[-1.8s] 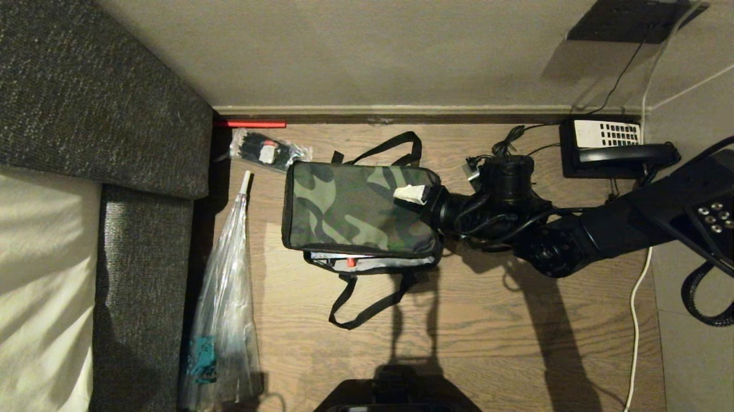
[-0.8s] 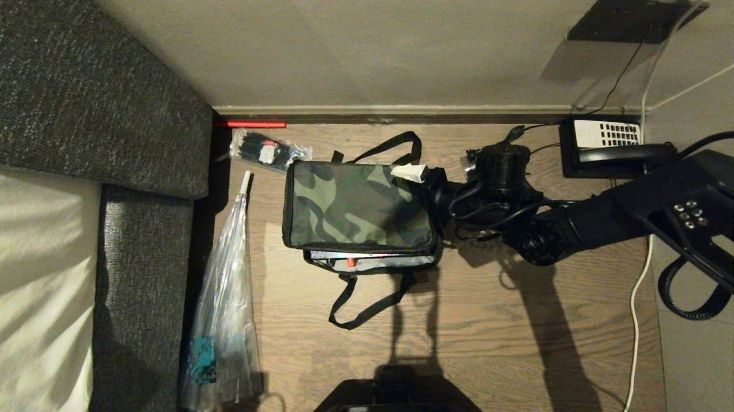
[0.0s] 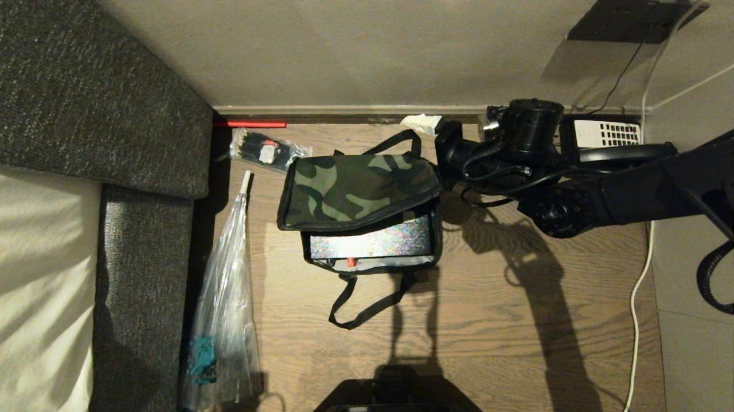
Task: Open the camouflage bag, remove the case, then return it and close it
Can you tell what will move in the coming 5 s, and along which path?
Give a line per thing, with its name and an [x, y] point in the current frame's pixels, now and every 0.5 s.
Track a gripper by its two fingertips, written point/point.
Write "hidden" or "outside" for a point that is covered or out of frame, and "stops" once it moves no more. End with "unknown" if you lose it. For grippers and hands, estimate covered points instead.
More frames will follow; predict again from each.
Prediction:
robot's right gripper: [405, 115]/[413, 158] [418, 83]/[424, 129] [423, 70]/[432, 109] [419, 129]/[437, 146] [457, 186]/[457, 186] [489, 239]/[490, 239] [513, 275]/[515, 275] [463, 296]/[465, 295] [425, 308]/[426, 307] [393, 288]/[394, 287] [371, 290]/[389, 263]

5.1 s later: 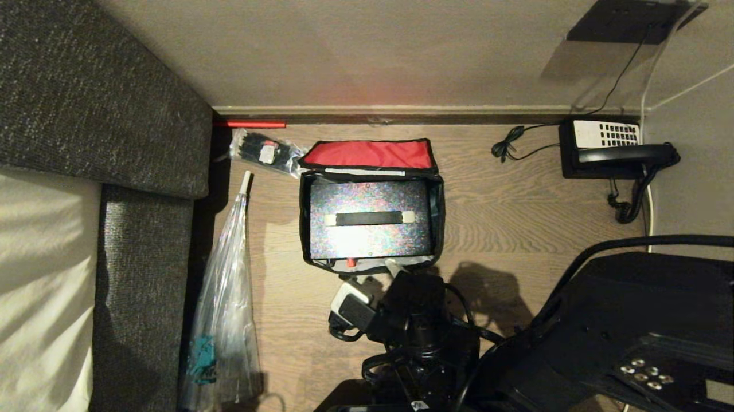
robot's right gripper: [367, 289]/[387, 258] [382, 251]/[399, 213] [386, 256]/[402, 217] [376, 253]/[393, 215] [366, 244]/[382, 208] [367, 240]/[377, 204] [372, 233]/[382, 198] [375, 235]/[383, 203] [381, 231]/[389, 199] [385, 222]/[394, 191] [385, 217]/[396, 187]

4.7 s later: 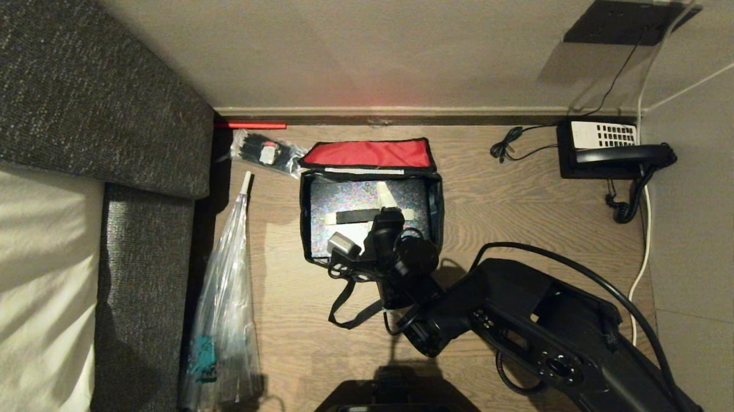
camouflage bag: [370, 205] [371, 204] [371, 204] [372, 204] [373, 203] [378, 200] [384, 197] stops
glittery black case with handle: [370, 219] [371, 218] [371, 218] [372, 217] [373, 215] [378, 212] [384, 209] stops
robot's right gripper: [384, 217]/[395, 187] [386, 218]/[397, 189] [388, 218]/[397, 195] [392, 212]/[393, 209] [393, 210]/[394, 207] [394, 201]/[396, 198] [396, 192]/[397, 188] [400, 193]/[402, 189] [395, 203]/[399, 195] [398, 224]/[407, 200] [413, 235]/[427, 202]

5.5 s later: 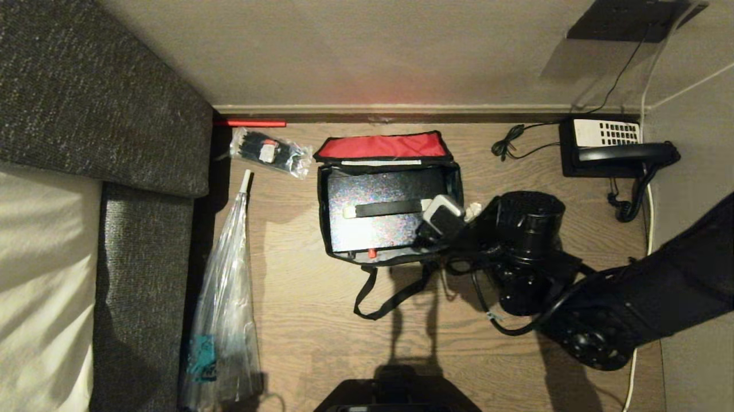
glittery black case with handle: [389, 211] [389, 211] [389, 211] [389, 211] [389, 211] [389, 211] [389, 211] [389, 206] [389, 195] stops
robot's right gripper: [472, 202]/[473, 201] [586, 248]/[588, 247] [723, 356]/[725, 356] outside outside outside outside outside outside outside outside

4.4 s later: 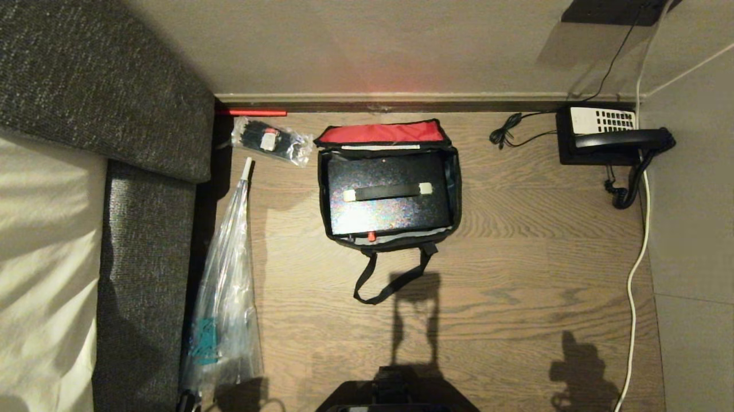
robot's right gripper: outside outside outside [657, 317]/[658, 316] [476, 252]/[479, 249] [410, 253]/[431, 223] [399, 219]/[425, 175] [399, 228]/[417, 183] [398, 230]/[409, 189] [396, 240]/[413, 203] [382, 236]/[396, 199]

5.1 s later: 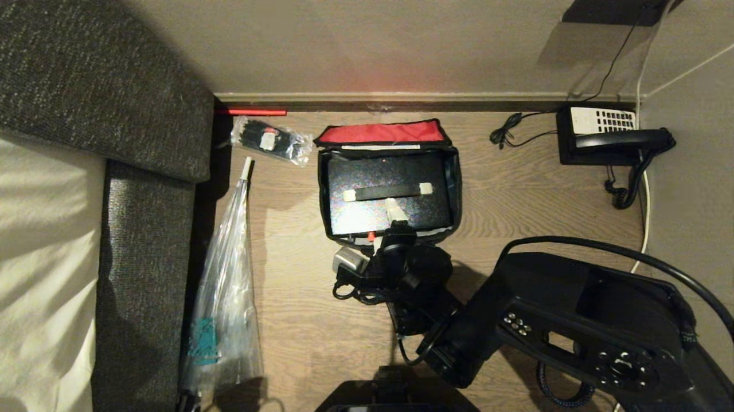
robot's right gripper: [379, 236]/[393, 199] [381, 229]/[386, 193] [385, 216]/[392, 180] [389, 211]/[397, 177] [390, 204]/[399, 170] [391, 194]/[401, 160] [393, 203]/[402, 169] [393, 198]/[404, 166] [394, 191]/[406, 161] [393, 193]/[406, 164] [396, 192]/[405, 173]

